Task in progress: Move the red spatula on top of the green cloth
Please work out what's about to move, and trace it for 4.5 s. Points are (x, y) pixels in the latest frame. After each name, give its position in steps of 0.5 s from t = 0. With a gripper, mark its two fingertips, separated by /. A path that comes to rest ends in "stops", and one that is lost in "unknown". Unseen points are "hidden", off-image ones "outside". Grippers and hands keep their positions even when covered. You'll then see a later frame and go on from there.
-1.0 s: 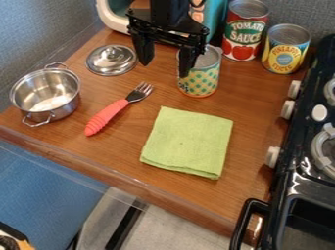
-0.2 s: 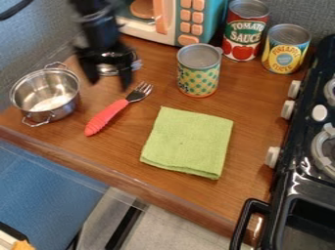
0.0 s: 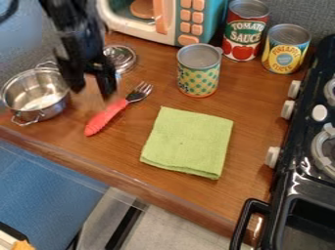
red-handled fork: (118, 109) (121, 112) (126, 122) (126, 122) (126, 122) (125, 109) (116, 85) (145, 98) (163, 134) (172, 143)
black robot gripper: (77, 92)/(107, 99) (80, 105)/(109, 114) (85, 107)/(115, 119) (88, 104)/(117, 118) (92, 124)/(118, 139) (100, 116)/(118, 127) (94, 96)/(112, 102) (122, 112)/(143, 119) (141, 145)/(162, 153) (148, 144)/(176, 154)

